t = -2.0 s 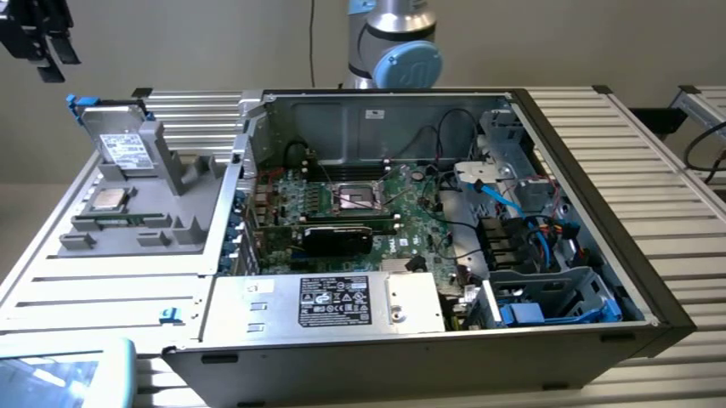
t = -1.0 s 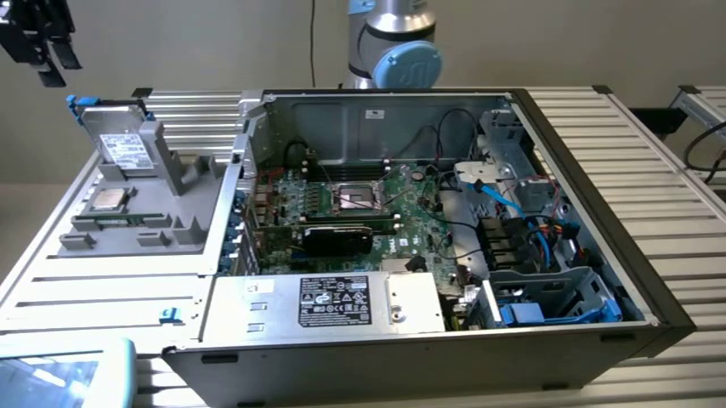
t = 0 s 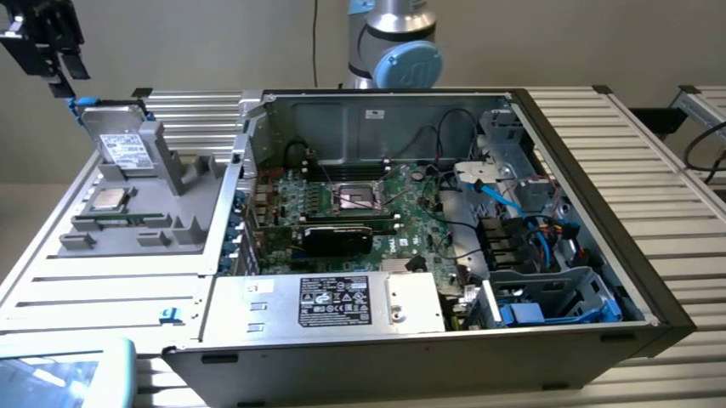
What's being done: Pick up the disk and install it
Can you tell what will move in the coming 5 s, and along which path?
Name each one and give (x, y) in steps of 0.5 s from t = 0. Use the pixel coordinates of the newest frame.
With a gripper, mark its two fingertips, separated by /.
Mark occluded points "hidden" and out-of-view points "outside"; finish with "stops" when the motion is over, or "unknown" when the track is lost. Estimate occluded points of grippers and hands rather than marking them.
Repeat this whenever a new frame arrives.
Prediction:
gripper: (82, 82)/(68, 99) (85, 88)/(72, 105) (89, 93)/(77, 110) (93, 98)/(81, 115) (96, 103)/(85, 120) (99, 107)/(88, 125) (101, 111)/(91, 128) stops

